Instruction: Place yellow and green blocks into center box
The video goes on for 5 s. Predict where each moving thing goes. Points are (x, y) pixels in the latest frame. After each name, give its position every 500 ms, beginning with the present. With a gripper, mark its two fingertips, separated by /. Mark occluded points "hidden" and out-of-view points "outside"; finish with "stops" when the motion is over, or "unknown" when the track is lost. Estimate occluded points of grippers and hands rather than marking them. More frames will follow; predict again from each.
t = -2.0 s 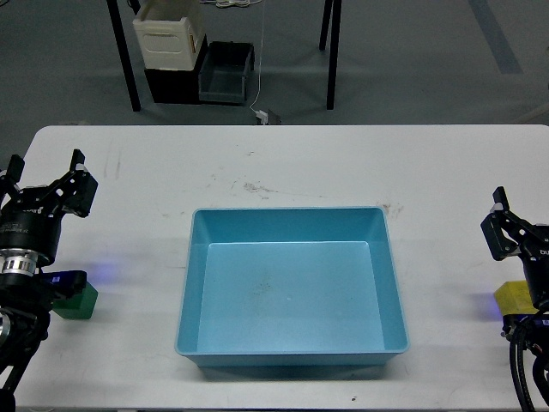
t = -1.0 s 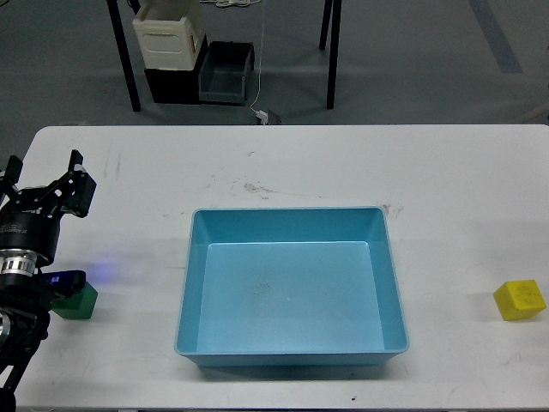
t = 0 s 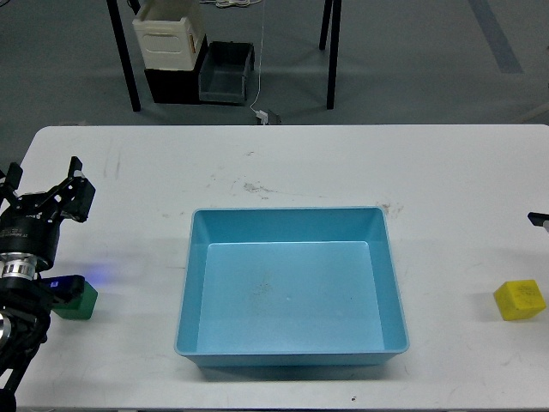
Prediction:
yellow block: (520, 300) (520, 300) (521, 303) (523, 307) (525, 311) (520, 283) (513, 244) (458, 192) (386, 239) (332, 289) (329, 290)
robot's left gripper: (23, 163)/(79, 159) (27, 166)/(81, 162) (26, 169)/(80, 164) (25, 170)/(80, 165) (24, 173)/(78, 167) (22, 170)/(77, 164) (20, 168)/(74, 162) (20, 163)/(75, 158) outside/(55, 131) outside/(17, 100) outside
robot's right gripper: (534, 215)/outside (507, 296)/(531, 254) (494, 314)/(517, 275) (500, 324)/(523, 286) (507, 332)/(529, 295) (518, 324)/(531, 303) (515, 273)/(517, 271) (398, 162)/(399, 158) (352, 251)/(353, 244) (336, 299)/(345, 253) (258, 197)/(284, 165)

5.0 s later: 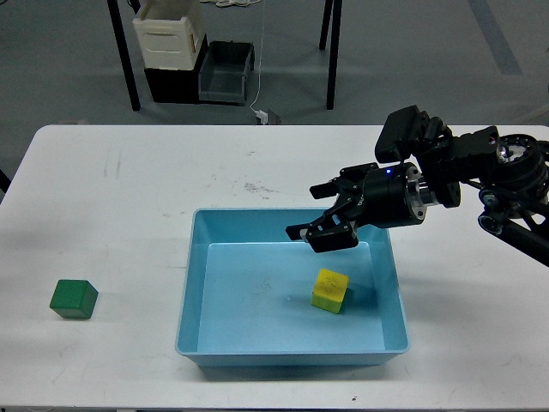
green block: (74, 300) (74, 300) (74, 300) (74, 300) (74, 300) (74, 300) (80, 301) (92, 305) (99, 306) (125, 205) (224, 216)
robot's left gripper: outside outside (15, 21)/outside (67, 213)/(32, 179) (44, 301)/(15, 266) (64, 314)/(35, 282) (89, 307)/(64, 283) (101, 304)/(84, 285) (104, 295)/(96, 286) (118, 180)/(108, 172) (248, 174)/(240, 162)
robot's right gripper: (272, 211)/(296, 177) (333, 23)/(348, 31) (503, 48)/(481, 74) outside/(530, 143) outside/(534, 157) outside/(534, 159) outside/(535, 162) outside/(537, 163) outside/(540, 163) outside/(537, 175) outside

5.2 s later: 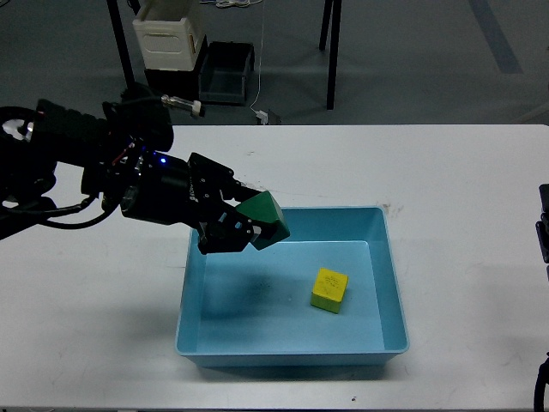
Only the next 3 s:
green block: (262, 220) (267, 256) (252, 271) (254, 287) stops
robot's left gripper: (275, 220)/(269, 205) (272, 257)/(269, 240) (262, 278)/(255, 240) (307, 242)/(284, 209) (250, 101)/(253, 142) (95, 116)/(148, 147) (84, 169)/(138, 180)
robot's right gripper: outside outside/(547, 184) outside/(547, 183) outside/(532, 181) (527, 135)/(467, 166) (533, 160)/(465, 180) outside/(508, 213)

